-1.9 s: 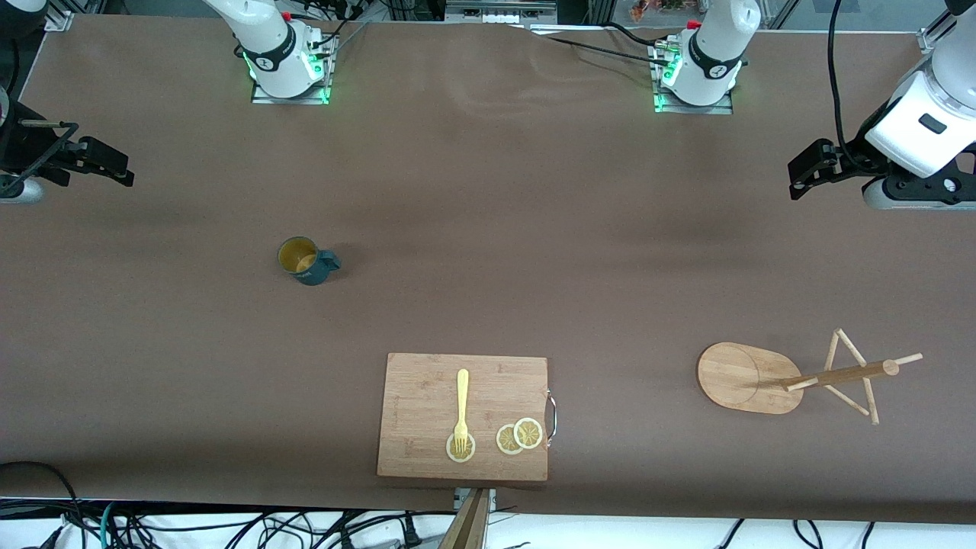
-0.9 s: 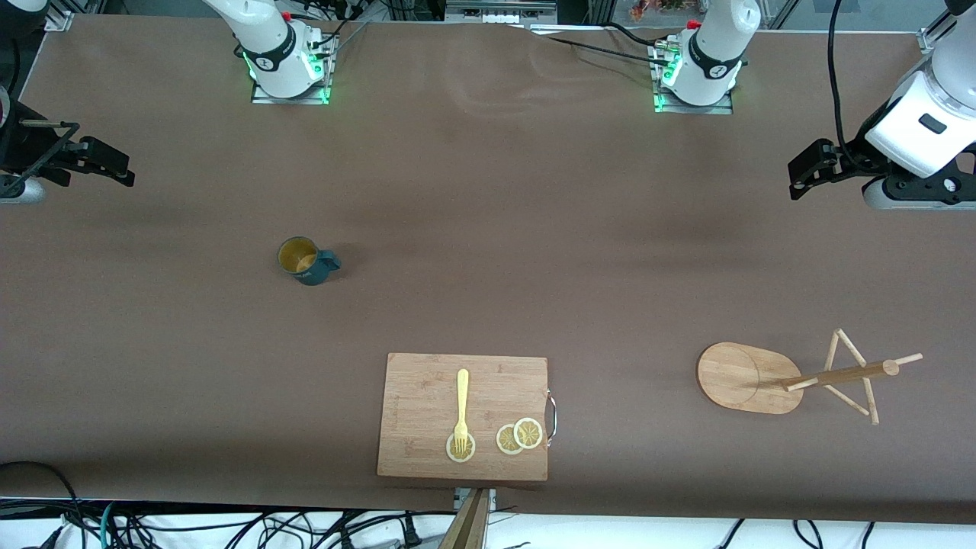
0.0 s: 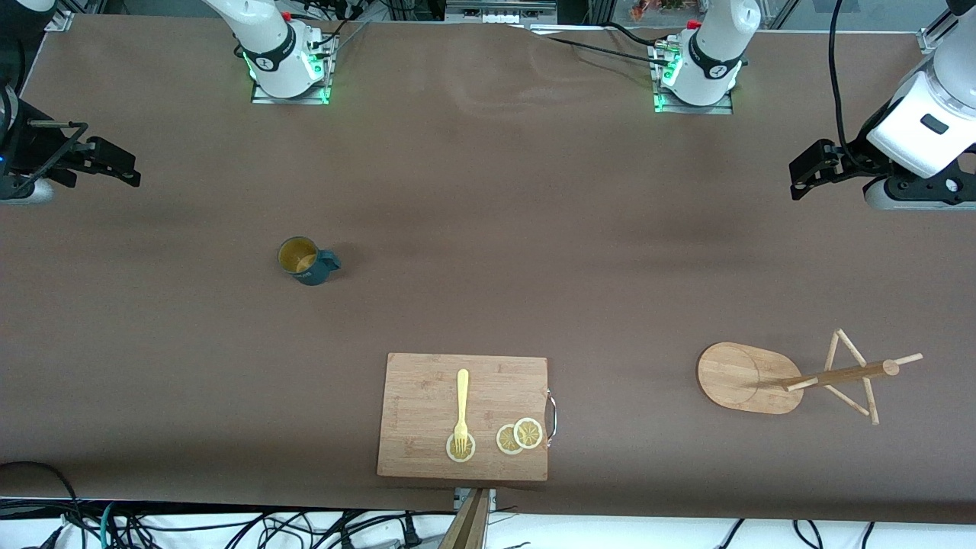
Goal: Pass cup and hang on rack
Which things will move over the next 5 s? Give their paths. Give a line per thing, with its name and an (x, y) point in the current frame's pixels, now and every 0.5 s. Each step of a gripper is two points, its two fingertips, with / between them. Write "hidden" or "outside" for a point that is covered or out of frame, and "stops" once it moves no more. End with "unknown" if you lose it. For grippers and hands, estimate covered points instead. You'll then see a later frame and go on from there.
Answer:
teal mug with yellow interior: (308, 261) (308, 261) (308, 261) (308, 261) (308, 261) (308, 261) (308, 262) (310, 267) (368, 264) (483, 257) (520, 255)
robot's right gripper: (77, 182)/(136, 181) (78, 181)/(136, 181) (85, 185)/(142, 184) (167, 189)/(221, 180) (197, 229)/(246, 223) (232, 253)/(275, 250) (265, 261)/(286, 260) (278, 268)/(279, 268) (329, 259)/(331, 259) (477, 249)/(479, 249) (494, 251)/(504, 253)

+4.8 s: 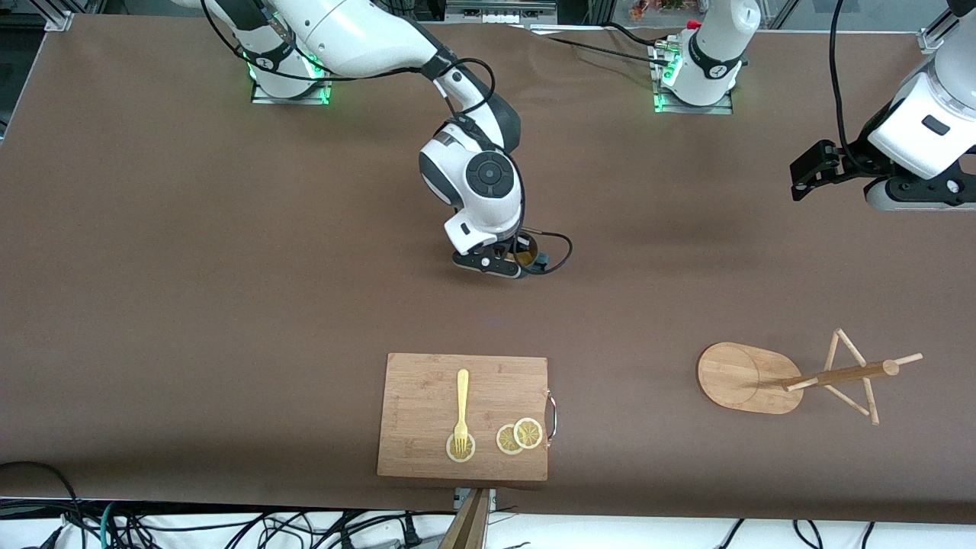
robot's left gripper: (795, 194)/(861, 194) (799, 195)/(864, 195) (794, 194)/(860, 195) (785, 200)/(849, 201) (726, 222)/(780, 226) (703, 231)/(754, 238) (663, 251)/(705, 268) (609, 243)/(633, 275) (603, 243)/(614, 283) (574, 248)/(576, 288) (552, 248)/(551, 286)
robot's right gripper: (498, 251)/(500, 251) (476, 252)/(507, 259) (335, 238)/(388, 245) (153, 216)/(214, 219) (100, 221)/(157, 223) (107, 199)/(163, 199) (71, 204)/(127, 209) (76, 193)/(132, 197) (77, 194)/(133, 198) (79, 194)/(135, 197) (85, 192)/(141, 195)

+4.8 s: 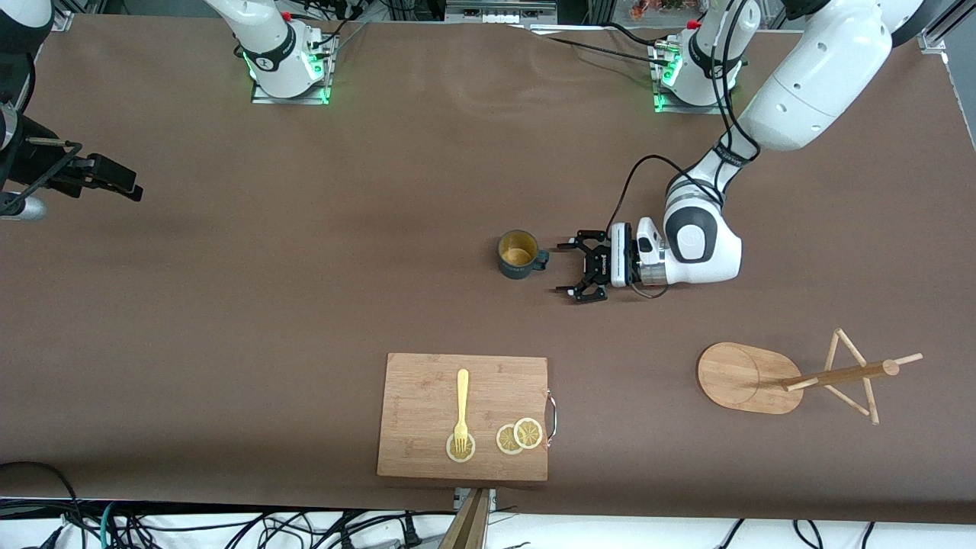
teal mug with yellow interior: (520, 255) (520, 255) (518, 256) (516, 258) (546, 273) (629, 272) (699, 252) (767, 231) (781, 252) (806, 275) (829, 296)
robot's left gripper: (558, 250)/(558, 289) (541, 244)/(539, 281) (534, 252)/(533, 272) (532, 257)/(532, 266) (562, 270)/(563, 279) (642, 262)/(643, 272) (735, 229)/(732, 238) (781, 216)/(776, 224) (800, 244)/(793, 249) (822, 258)/(813, 261) (857, 283)/(846, 283)

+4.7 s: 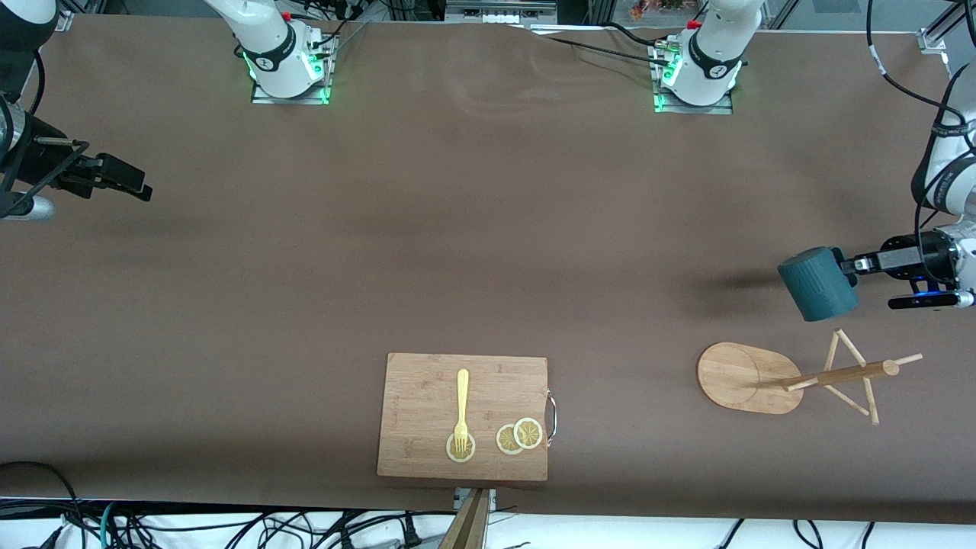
teal mug with yellow interior: (819, 284) (835, 304) (849, 323) (843, 333) (835, 335) (833, 337) stops
robot's left gripper: (838, 268)/(828, 269) (861, 292)/(851, 292) (871, 307)/(861, 306) (864, 317)/(855, 315) (856, 319)/(847, 317) (856, 319)/(846, 317) (876, 317)/(844, 313) (886, 293)/(851, 292) (912, 243)/(895, 255) (958, 180)/(974, 205) (866, 167)/(912, 184)

